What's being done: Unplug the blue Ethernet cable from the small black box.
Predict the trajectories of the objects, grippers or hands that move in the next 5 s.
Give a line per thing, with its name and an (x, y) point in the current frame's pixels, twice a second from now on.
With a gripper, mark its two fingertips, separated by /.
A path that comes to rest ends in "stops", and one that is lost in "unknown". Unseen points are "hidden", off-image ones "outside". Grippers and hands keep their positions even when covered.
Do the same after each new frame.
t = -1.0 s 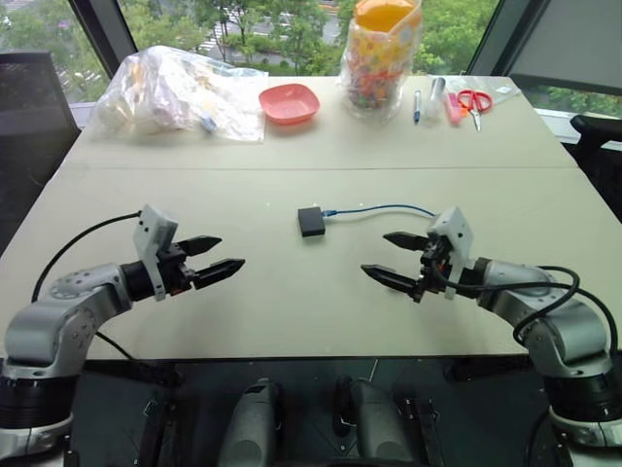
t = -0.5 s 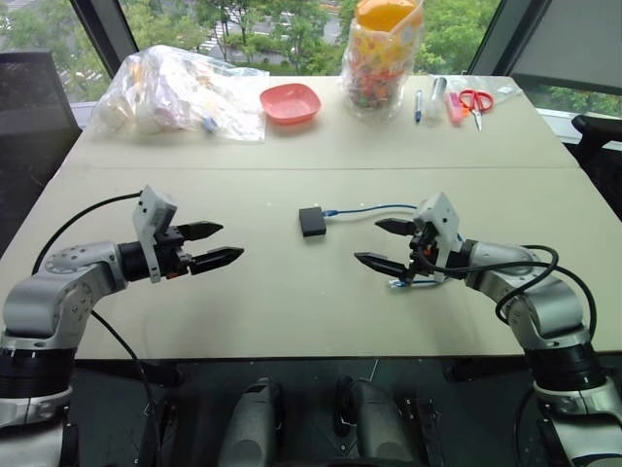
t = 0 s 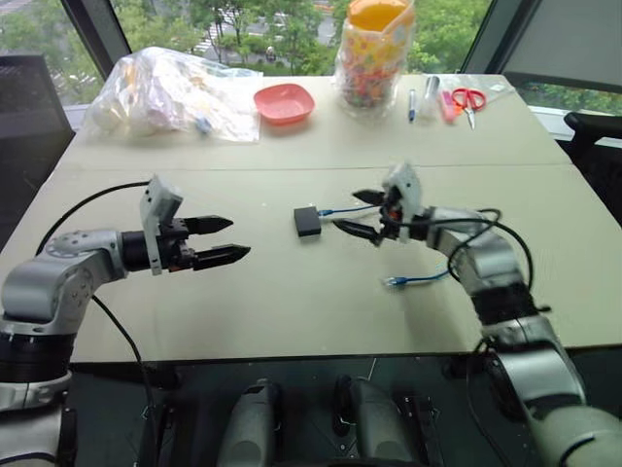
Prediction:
small black box: (307, 222) (298, 223) (291, 192) (297, 148) (295, 145) (290, 142) (294, 127) (298, 144) (301, 146) (300, 144) (266, 135)
blue Ethernet cable: (405, 239) (398, 239) (394, 224) (399, 198) (397, 197) (391, 194) (390, 181) (397, 189) (398, 190) (400, 185) (442, 188)
left gripper: (233, 222)/(251, 248) (225, 239)/(248, 264) (232, 203)/(253, 222) (262, 150)/(276, 161) (289, 147)/(297, 153) (291, 145)/(297, 149) (294, 133)/(301, 135) (299, 148)/(306, 151) (301, 150)/(308, 153) (301, 149)/(308, 152) (268, 141)/(274, 144)
right gripper: (352, 194)/(331, 221) (327, 203)/(314, 224) (315, 183)/(311, 190) (321, 134)/(319, 141) (321, 131)/(318, 139) (355, 131)/(336, 139) (332, 143)/(316, 144) (326, 140)/(315, 139) (321, 133)/(315, 132) (324, 129)/(320, 127) (399, 108)/(394, 108)

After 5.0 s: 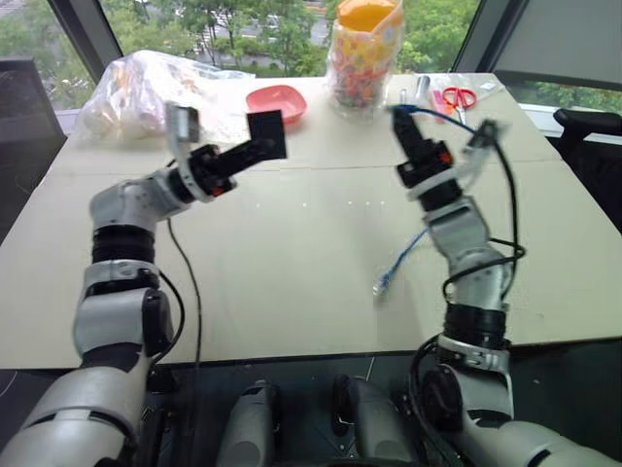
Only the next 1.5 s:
small black box: (266, 135) (304, 157) (327, 180) (329, 203)
blue Ethernet cable: (442, 188) (432, 202) (427, 220) (429, 221)
left gripper: (268, 141)/(274, 144) (302, 160)/(310, 165) (323, 178)/(337, 188) (326, 195)/(350, 213)
right gripper: (399, 108)/(394, 108) (391, 147)/(375, 146) (401, 189)/(367, 187) (403, 200)/(369, 202)

